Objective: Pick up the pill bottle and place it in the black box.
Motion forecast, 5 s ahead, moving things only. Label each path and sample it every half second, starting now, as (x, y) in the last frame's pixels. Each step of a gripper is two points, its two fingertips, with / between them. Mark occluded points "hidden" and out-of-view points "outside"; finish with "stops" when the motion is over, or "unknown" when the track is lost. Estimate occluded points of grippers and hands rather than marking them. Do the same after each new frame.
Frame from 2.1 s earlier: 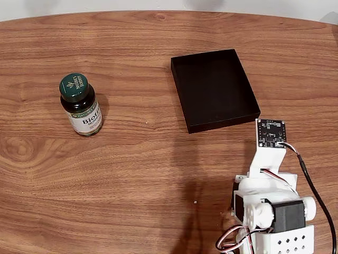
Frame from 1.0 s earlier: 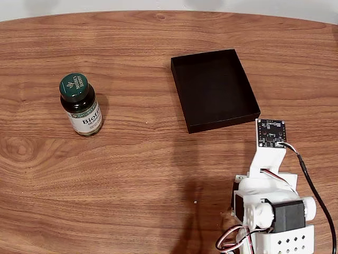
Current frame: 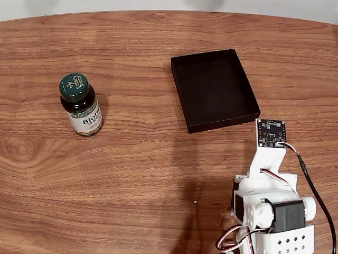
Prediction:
gripper: (255, 125)/(255, 125) (255, 125)/(255, 125) (255, 125)/(255, 125) (255, 125)/(255, 125) (255, 125)/(255, 125) (255, 125)/(255, 125) (255, 125)/(255, 125) (248, 125)/(248, 135) (242, 113)/(240, 121) (216, 86)/(212, 94) (180, 86)/(177, 95)

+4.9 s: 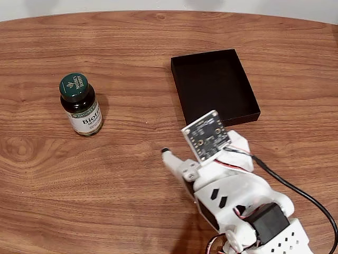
green-capped pill bottle: (81, 105) (81, 105) (81, 105) (81, 105) (81, 105) (81, 105) (81, 105) (81, 105) (81, 104) (77, 100) (73, 97)
gripper: (189, 86)/(186, 94) (167, 71)/(159, 87) (152, 66)/(147, 83) (140, 65)/(136, 82) (134, 64)/(128, 82) (127, 58)/(121, 76) (105, 60)/(98, 78) (98, 61)/(91, 78) (92, 61)/(85, 75) (88, 63)/(82, 74) (87, 67)/(83, 77)

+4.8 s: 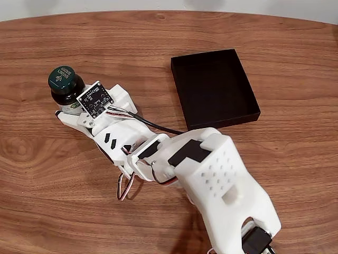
green-capped pill bottle: (71, 96) (74, 99) (92, 80) (171, 49) (211, 40) (224, 46) (237, 52) (221, 60) (212, 64) (209, 63) (212, 61)
gripper: (86, 64)/(82, 73) (90, 67)/(85, 77) (119, 51)/(110, 59) (200, 23)/(191, 25) (257, 25)/(249, 25) (287, 30)/(280, 30) (267, 40)/(260, 41) (246, 45)/(238, 47) (233, 44)/(227, 50) (238, 44)/(231, 49) (241, 45)/(233, 51)

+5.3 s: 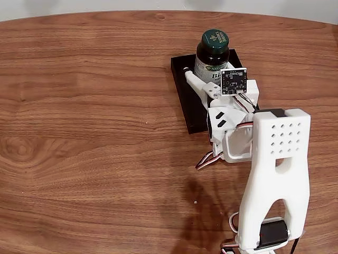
green-capped pill bottle: (212, 60) (214, 69) stops
shallow black box: (214, 91) (217, 101) stops
gripper: (240, 46)/(232, 52) (242, 53)/(232, 62) (247, 46)/(233, 56) (274, 30)/(257, 40) (274, 28)/(260, 44) (262, 52)/(253, 71) (261, 62)/(255, 83) (251, 84)/(252, 100) (240, 120)/(240, 120) (239, 128)/(239, 128) (249, 129)/(249, 129)

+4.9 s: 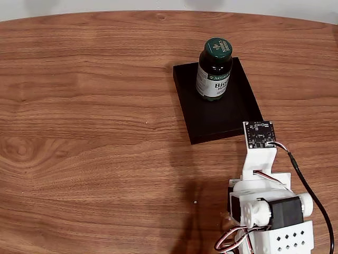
gripper: (249, 128)/(249, 129) (250, 127)/(250, 127) (250, 125)/(250, 125) (252, 125)/(252, 125) (257, 125)/(257, 125) stops

